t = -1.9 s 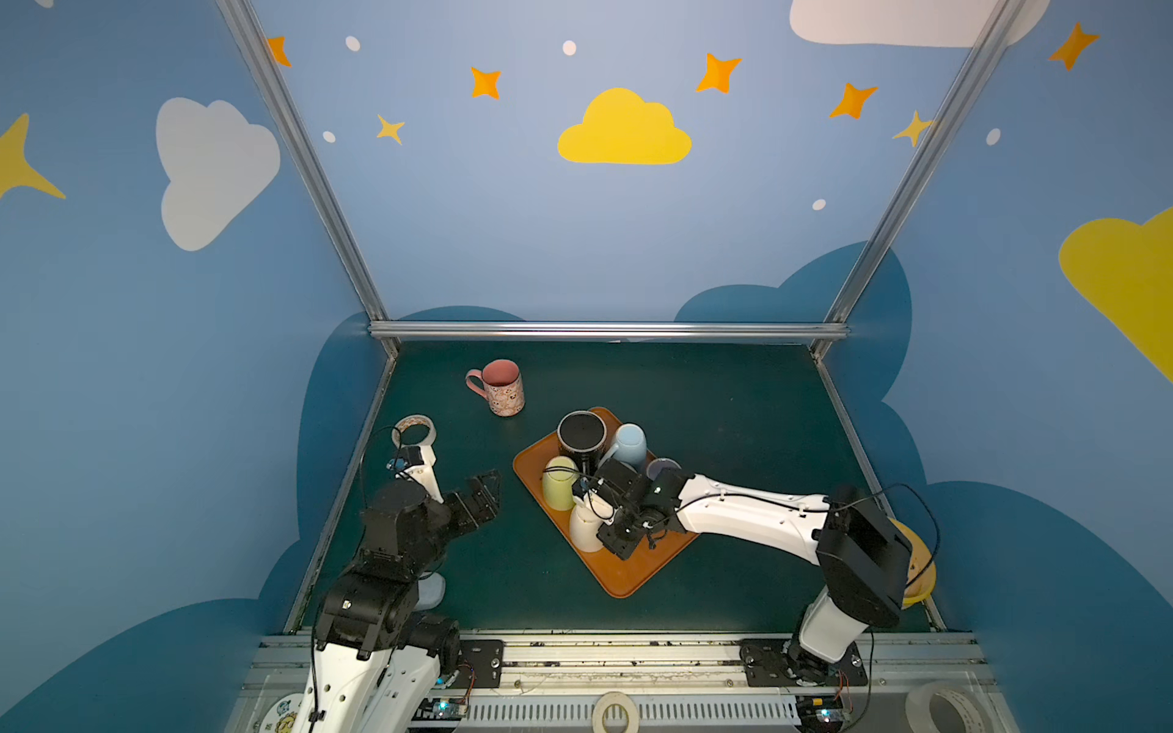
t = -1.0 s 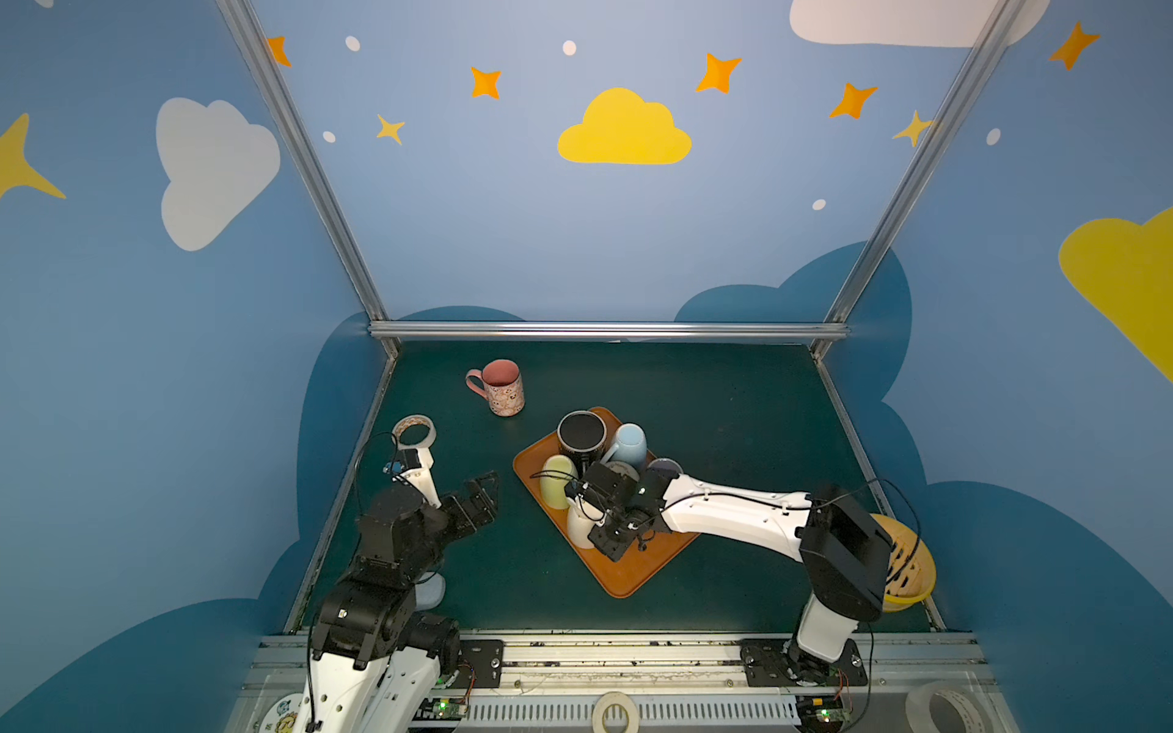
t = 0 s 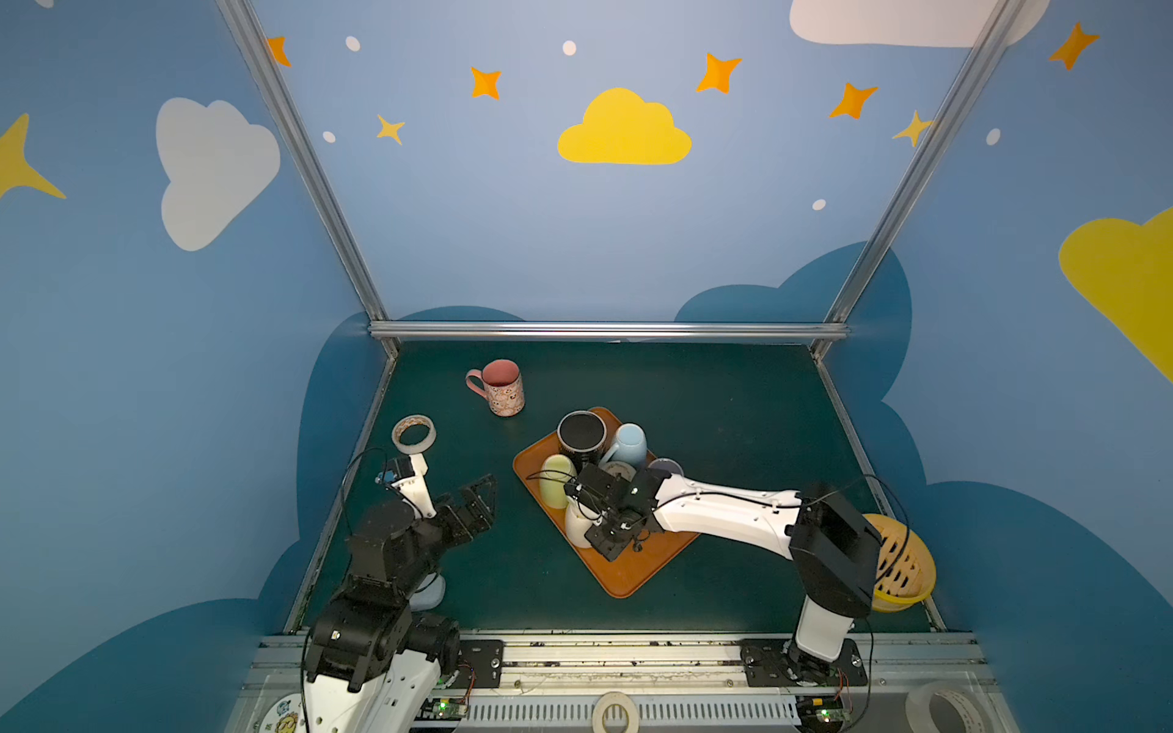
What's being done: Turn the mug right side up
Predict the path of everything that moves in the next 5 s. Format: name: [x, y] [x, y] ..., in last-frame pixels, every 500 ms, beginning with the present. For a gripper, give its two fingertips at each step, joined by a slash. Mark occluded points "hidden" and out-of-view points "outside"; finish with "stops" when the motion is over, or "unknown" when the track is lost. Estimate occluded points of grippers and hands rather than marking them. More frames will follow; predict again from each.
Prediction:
white mug: [581, 522] [590, 498] [604, 448] [620, 393] [632, 345] [627, 337] [627, 333] [630, 329] [629, 329] stops
left gripper: [489, 476]/[497, 498] [505, 473]/[512, 495] [539, 448]/[544, 466] [579, 417]/[580, 430] [609, 386]/[609, 395] [616, 365]/[614, 374] [622, 363]/[621, 372] [623, 361]/[623, 371] [624, 362]/[624, 370] stops
right gripper: [596, 537]/[601, 531] [608, 522]/[612, 516] [618, 477]/[620, 471] [627, 426]/[628, 419] [635, 381]/[635, 374] [630, 374]/[630, 366] stops

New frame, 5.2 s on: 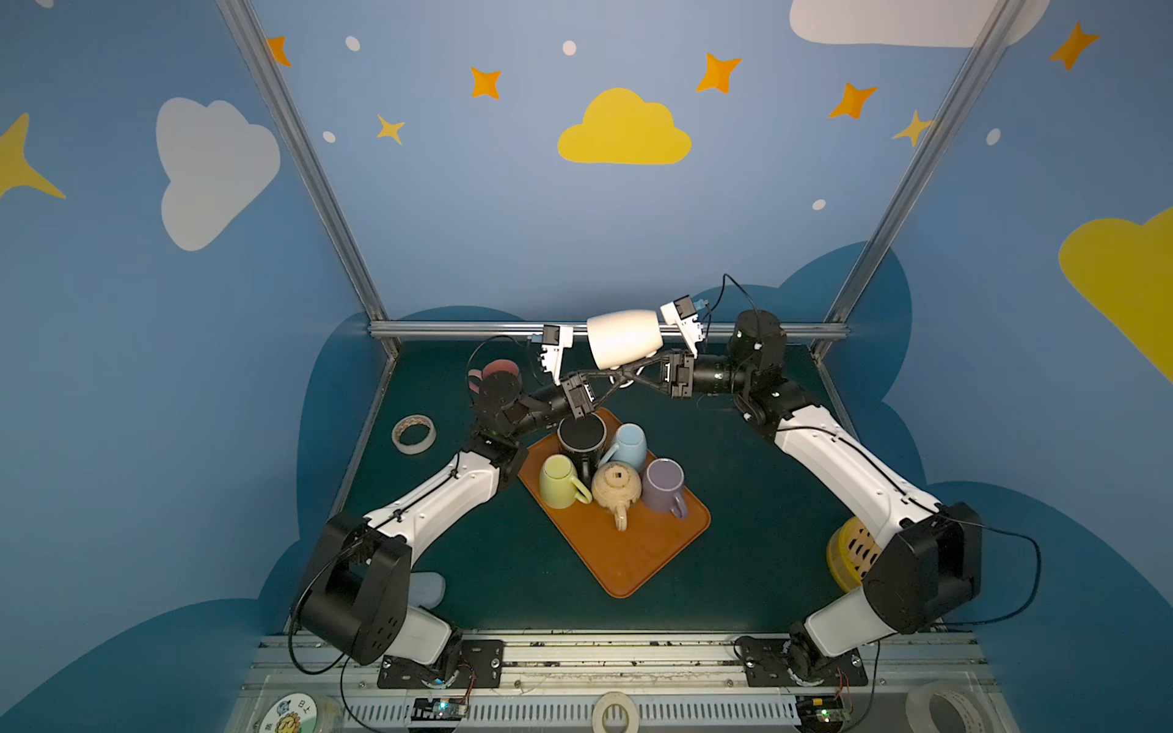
white mug: [623, 341] [599, 368] [572, 380] [544, 392] [531, 371] [531, 361] [538, 357] [543, 357] [539, 376] [539, 383] [539, 387]
left gripper: [625, 374]/[627, 379] [605, 403]/[607, 409] [579, 415]/[582, 421] [554, 427]/[557, 432] [540, 401]/[545, 405] [537, 385]/[543, 388] [541, 377]/[547, 379] [543, 374]/[549, 375] [539, 390]/[544, 390] [539, 395]/[544, 395] [538, 400]/[543, 400]
right gripper: [627, 376]/[627, 366] [610, 398]/[610, 387] [592, 411]/[592, 401] [574, 425]/[574, 416] [575, 426]/[575, 417] [580, 427]/[580, 418] [586, 427]/[586, 419] stops

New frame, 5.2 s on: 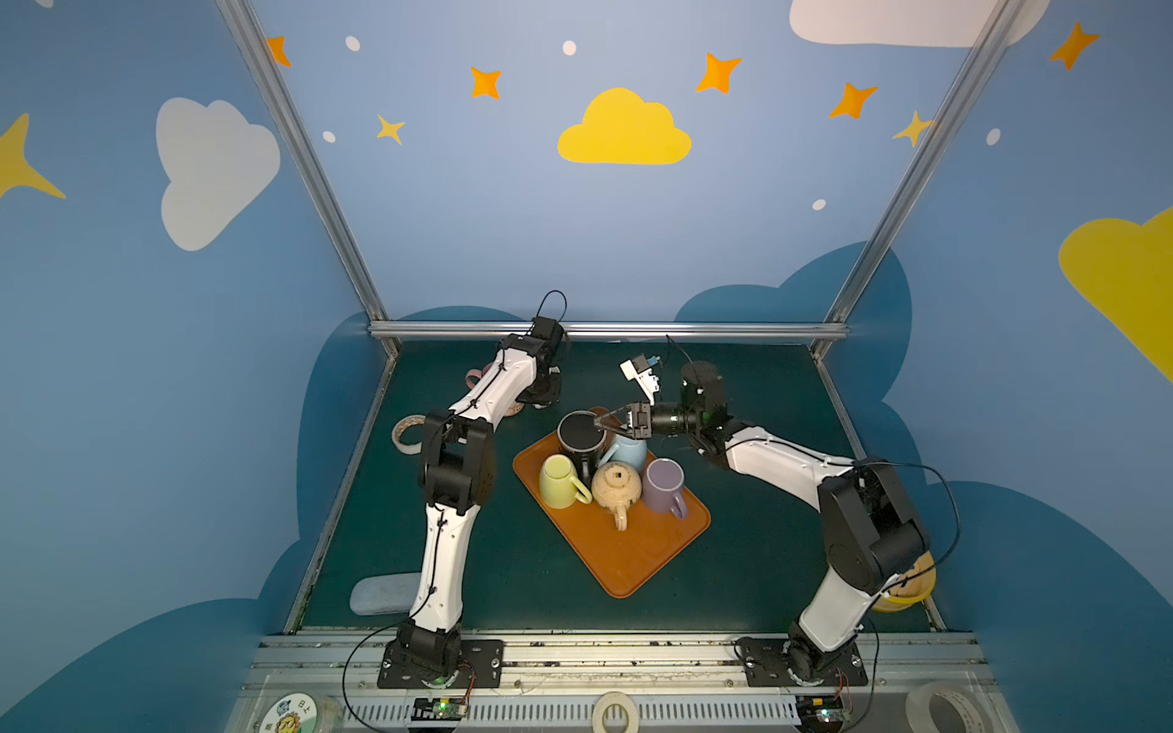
left gripper: [537, 401]/[543, 401] [536, 401]/[546, 401] [531, 401]/[550, 401] [527, 397]/[550, 397] [521, 401]/[539, 409] [514, 440]/[521, 464] [508, 470]/[513, 492] stops
right gripper: [596, 425]/[596, 418] [596, 425]/[596, 418] [596, 425]/[596, 418] [598, 428]/[598, 420] [602, 453]/[603, 443] [587, 488]/[592, 477] [574, 494]/[584, 483] [569, 497]/[582, 486] [567, 498]/[580, 486] stops

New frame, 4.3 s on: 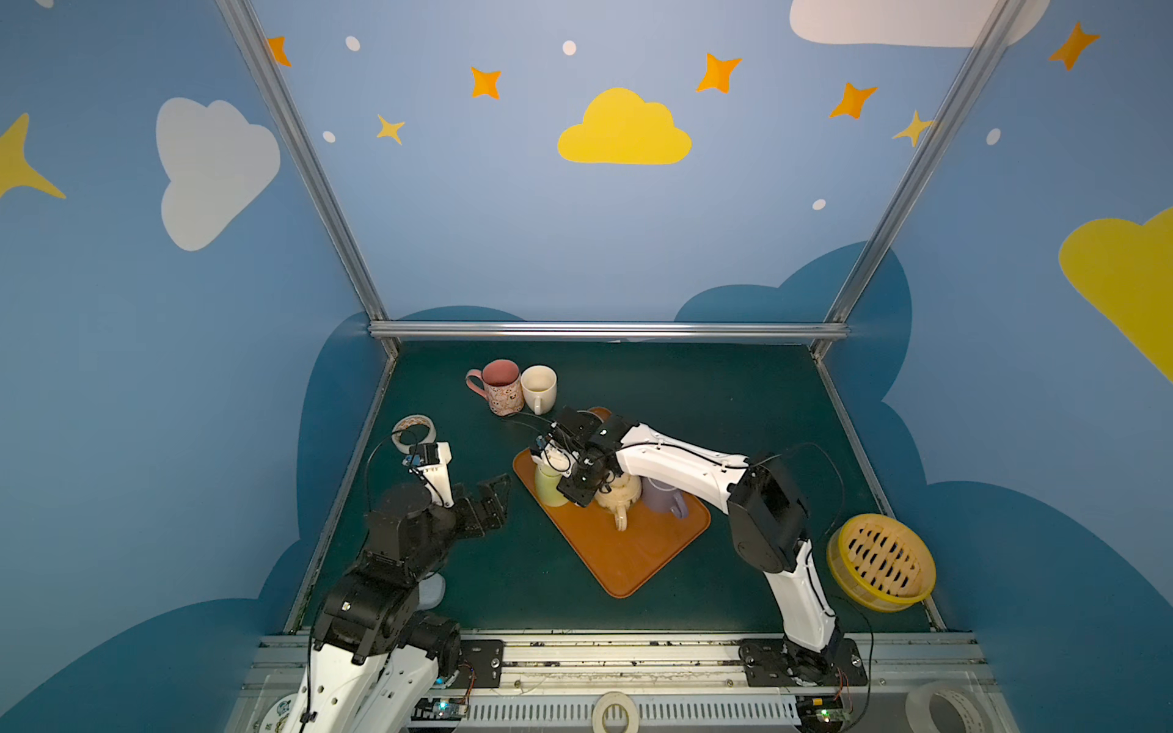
light green mug: [554, 480] [552, 479] [552, 479] [553, 480] [553, 469] [579, 441] [601, 413] [610, 392] [612, 390] stops
left gripper: [504, 476]/[508, 498] [504, 475]/[508, 497] [504, 475]/[508, 497] [504, 475]/[508, 497] [505, 475]/[509, 497] [531, 470]/[533, 487] [571, 459]/[571, 471] [611, 444]/[611, 459] [614, 428]/[614, 443] [616, 421]/[618, 434] [616, 421]/[618, 430]
right gripper: [565, 497]/[577, 486] [566, 494]/[574, 487] [567, 494]/[573, 488] [569, 496]/[575, 490] [572, 486]/[577, 481] [597, 466]/[600, 460] [613, 443]/[614, 436] [618, 425]/[618, 418] [623, 425]/[623, 418] stops

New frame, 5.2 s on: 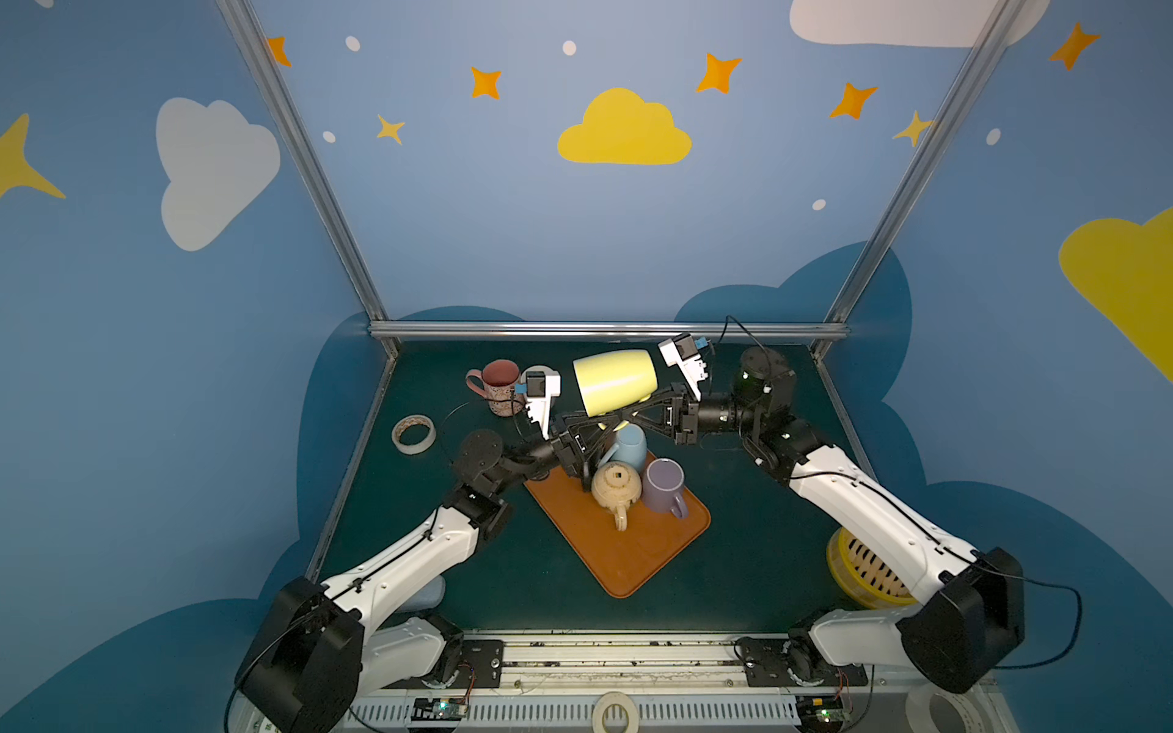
light green mug: [616, 383] [609, 383] [584, 377] [572, 361] [580, 353] [581, 360] [580, 373] [575, 382] stops
left gripper: [616, 421]/[618, 429] [612, 421]/[614, 427] [589, 417]/[592, 422] [575, 392]/[580, 397] [581, 375]/[587, 377] [581, 377]/[587, 379] [578, 388]/[584, 388] [574, 396]/[580, 396] stops
right gripper: [625, 418]/[625, 409] [623, 421]/[623, 407] [625, 429]/[625, 417] [634, 442]/[634, 432] [641, 449]/[641, 438] [639, 455]/[639, 444] stops

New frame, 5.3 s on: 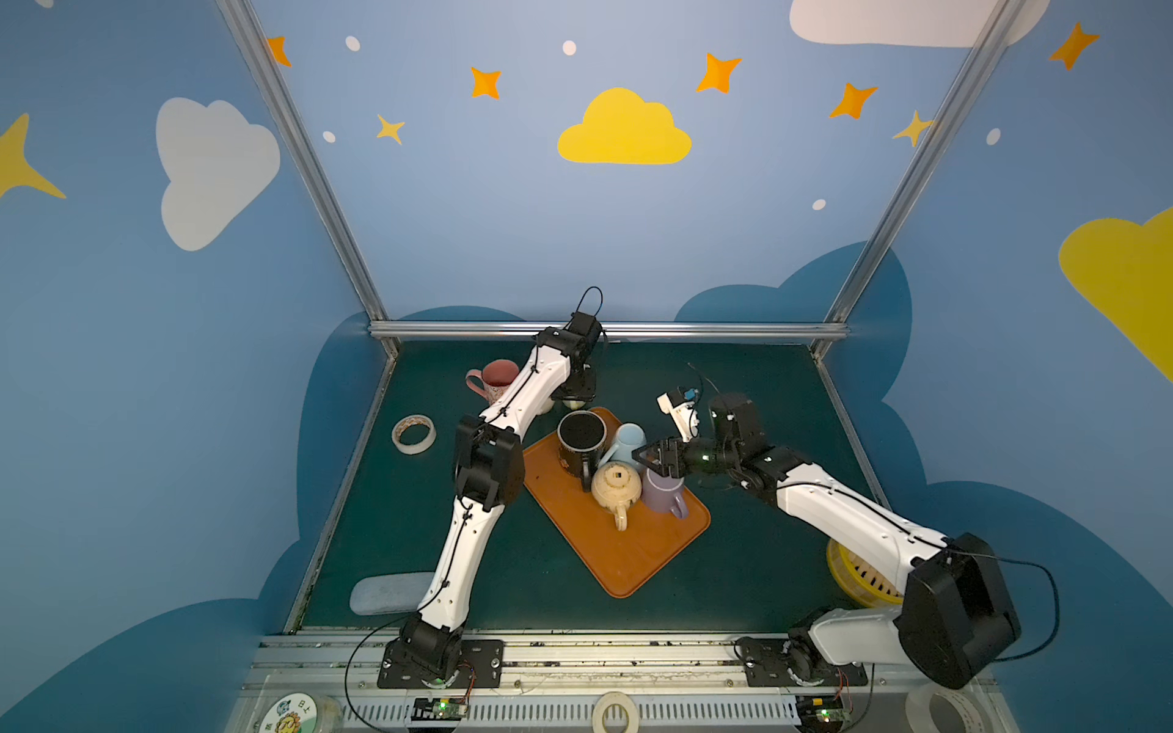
left gripper: [565, 398]/[588, 398] [565, 379]/[590, 379] [555, 405]/[571, 416] [538, 438]/[542, 465] [523, 457]/[528, 482] [511, 466]/[516, 490] [506, 465]/[511, 489] [506, 465]/[511, 488] [504, 463]/[510, 487] stops
right gripper: [634, 458]/[634, 449] [628, 460]/[628, 449] [603, 473]/[608, 462] [580, 487]/[593, 477] [571, 487]/[590, 479] [564, 486]/[587, 480] [564, 484]/[586, 479] [568, 479]/[583, 476] [571, 476]/[580, 472] stops

